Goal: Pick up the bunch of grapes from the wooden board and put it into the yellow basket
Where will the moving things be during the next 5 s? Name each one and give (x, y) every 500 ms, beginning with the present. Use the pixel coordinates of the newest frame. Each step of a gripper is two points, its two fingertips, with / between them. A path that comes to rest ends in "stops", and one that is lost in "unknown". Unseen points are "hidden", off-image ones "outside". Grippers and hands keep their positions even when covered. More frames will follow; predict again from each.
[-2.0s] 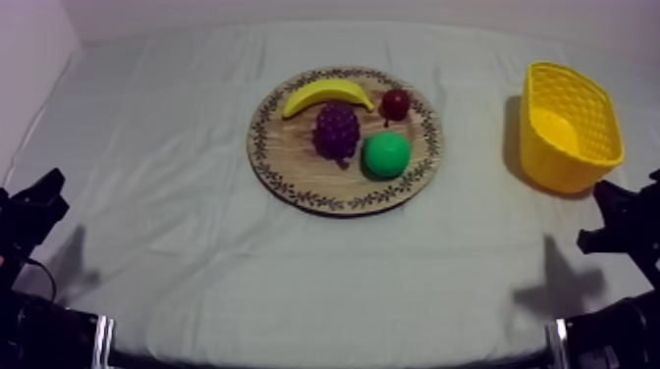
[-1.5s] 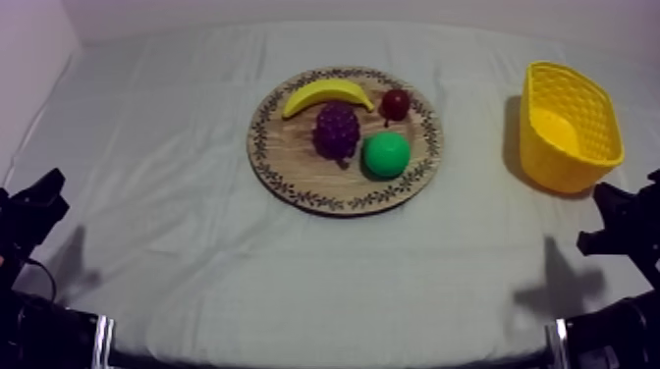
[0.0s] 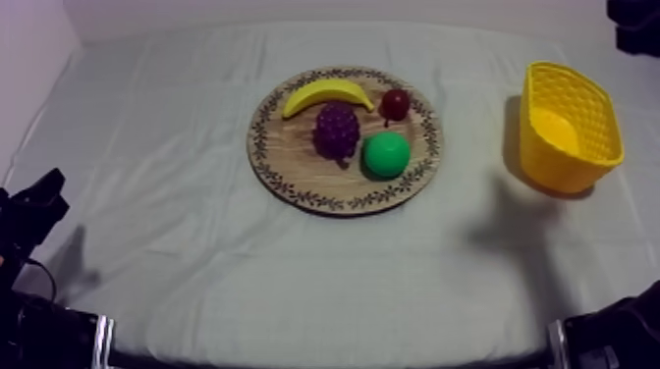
robot's right gripper: (612, 5)/(612, 5) outside outside outside outside outside outside (364, 42)/(364, 42) (333, 47)/(380, 41) (311, 71)/(388, 56) (308, 121)/(376, 101)

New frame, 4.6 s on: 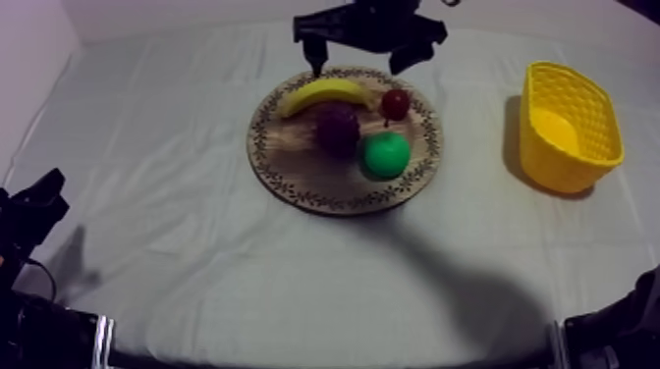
purple bunch of grapes: (336, 132) (336, 132) (336, 132) (336, 132) (336, 132) (338, 127) (364, 116) (420, 105) (526, 94) (583, 57) (599, 82)
robot's right gripper: (311, 81)/(386, 65) (307, 123)/(373, 104) (299, 127)/(360, 110) (301, 133)/(359, 117) (307, 139)/(350, 125) (311, 137)/(349, 124) (320, 117)/(361, 100) (375, 113)/(416, 86) (484, 96)/(524, 75) (546, 39)/(588, 38) (570, 63)/(608, 69)

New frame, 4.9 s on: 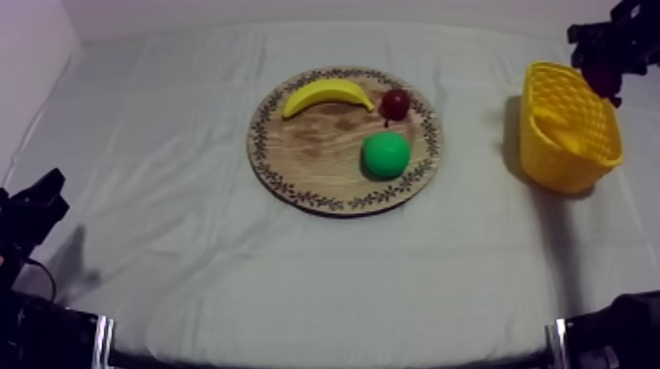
purple bunch of grapes: (602, 77) (587, 102) (580, 117) (575, 136) (572, 144) stops
robot's right gripper: (571, 56)/(610, 62) (558, 88)/(594, 93) (552, 107)/(588, 112) (549, 106)/(598, 112) (558, 102)/(601, 107) (568, 109)/(589, 109) (572, 165)/(580, 163) (586, 207)/(587, 207) (600, 201)/(600, 201) (602, 195)/(603, 195) (603, 194)/(604, 193)

